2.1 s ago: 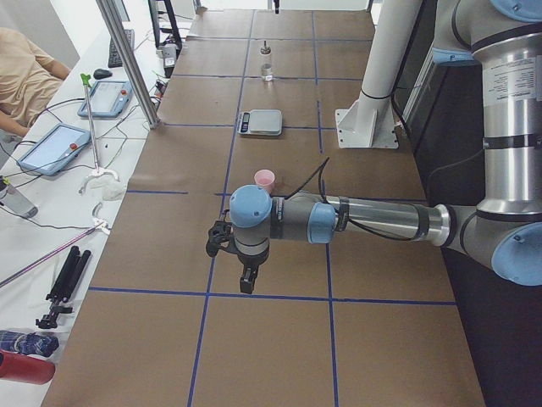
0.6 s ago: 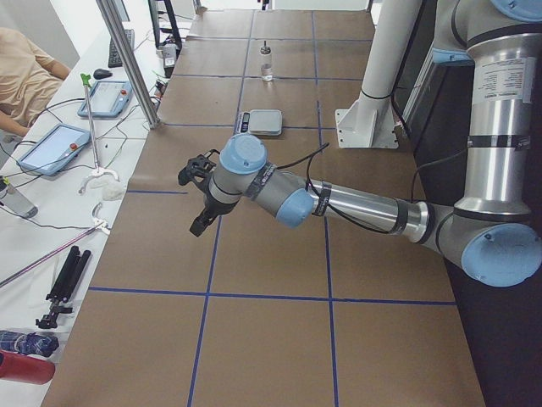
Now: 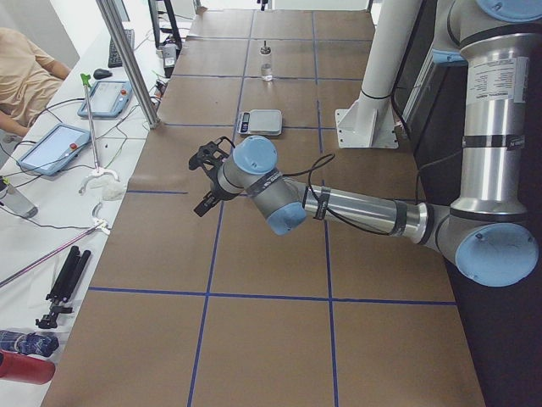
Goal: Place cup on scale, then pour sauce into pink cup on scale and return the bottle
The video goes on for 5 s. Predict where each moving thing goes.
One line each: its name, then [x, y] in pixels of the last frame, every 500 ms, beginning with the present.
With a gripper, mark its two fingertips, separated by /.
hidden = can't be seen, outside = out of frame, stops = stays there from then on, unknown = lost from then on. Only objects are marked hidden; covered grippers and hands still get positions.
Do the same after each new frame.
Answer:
pink cup: hidden hidden [265, 182] [265, 182] [265, 182] [265, 182] [265, 180] [264, 163] [260, 130] [261, 112] [263, 111]
left gripper: [197, 215]/[201, 209] [223, 201]/[225, 195] [249, 186]/[250, 181] [262, 180]/[262, 175] [263, 183]/[264, 178] [265, 185]/[265, 180] [266, 184]/[266, 180] [264, 168]/[264, 164] [260, 133]/[260, 130] [260, 114]/[261, 111] [262, 113]/[263, 109]

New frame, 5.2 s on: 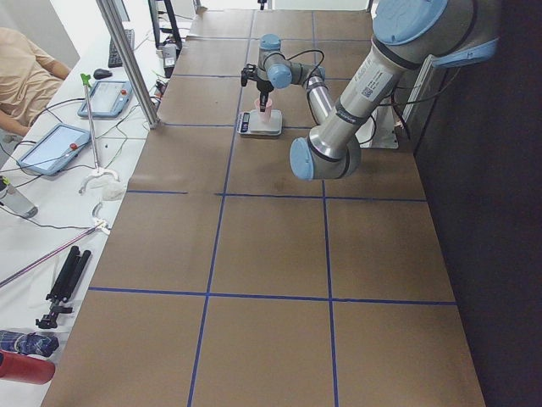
left gripper: [263, 112]/[263, 108] [256, 114]/[257, 110] [250, 116]/[251, 112] [230, 155]/[234, 151] [199, 228]/[206, 226] [170, 298]/[181, 297] [200, 319]/[205, 313] [217, 328]/[220, 320] [216, 319]/[219, 311] [216, 311]/[219, 303] [215, 305]/[219, 298]
right gripper: [261, 9]/[261, 7] [261, 9]/[261, 6] [261, 9]/[261, 6] [262, 12]/[263, 9] [266, 18]/[266, 15] [269, 24]/[270, 21] [278, 33]/[277, 28] [281, 42]/[280, 35] [277, 48]/[274, 41] [273, 54]/[269, 48] [269, 60]/[265, 53]

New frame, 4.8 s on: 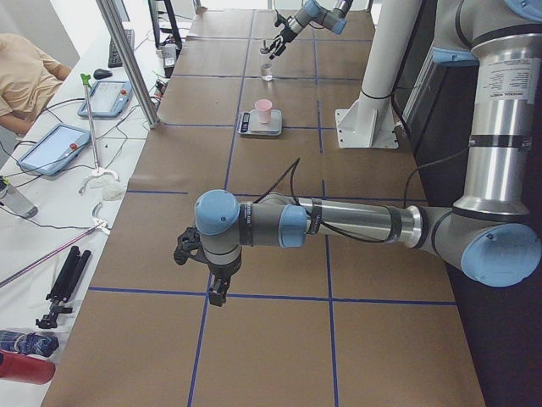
clear glass sauce bottle: [266, 64] [266, 64] [266, 63] [265, 62] [263, 61] [258, 61] [253, 61] [249, 62] [250, 65] [254, 69] [253, 73]
right gripper: [270, 58]/[265, 52] [268, 64]/[264, 57] [265, 69]/[262, 61] [264, 68]/[262, 60] [262, 67]/[260, 59] [257, 68]/[255, 58] [252, 68]/[251, 57] [249, 70]/[247, 57] [250, 73]/[247, 59] [255, 77]/[250, 62] [253, 80]/[249, 65]

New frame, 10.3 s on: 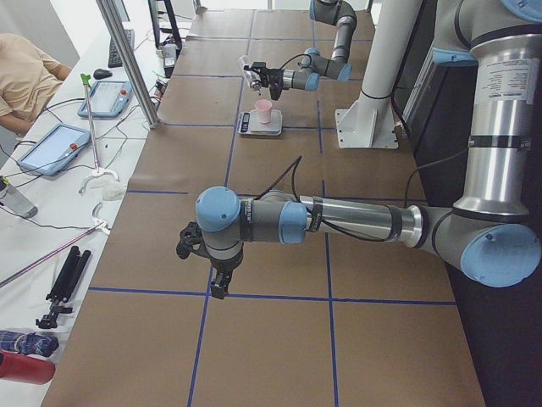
clear glass sauce bottle: [251, 75] [251, 75] [251, 75] [251, 74] [251, 73] [251, 73] [251, 73] [254, 72] [255, 68] [255, 64] [260, 63]
right gripper: [251, 81]/[245, 67] [251, 81]/[245, 67] [251, 81]/[245, 67] [251, 80]/[245, 67] [251, 79]/[245, 66] [252, 79]/[246, 65] [252, 80]/[247, 65] [254, 80]/[252, 65] [254, 76]/[252, 62] [253, 72]/[252, 59] [257, 71]/[256, 59]

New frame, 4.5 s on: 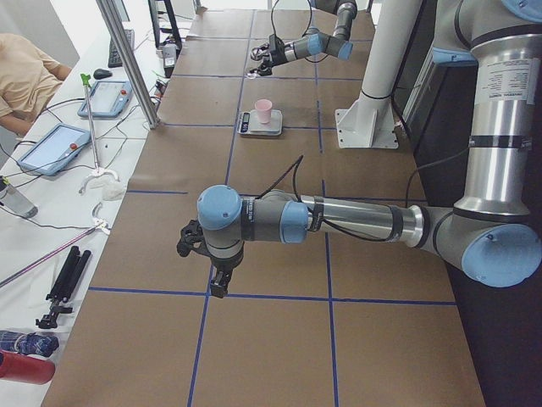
clear glass sauce bottle: [255, 64] [260, 63] [265, 62] [268, 62] [269, 64] stops
right gripper: [253, 72]/[252, 58] [258, 70]/[257, 59] [262, 69]/[261, 59] [265, 69]/[264, 60] [265, 70]/[265, 62] [266, 72]/[265, 64] [266, 73]/[266, 64] [266, 73]/[266, 64] [266, 73]/[266, 64] [269, 75]/[269, 64] [272, 76]/[273, 64]

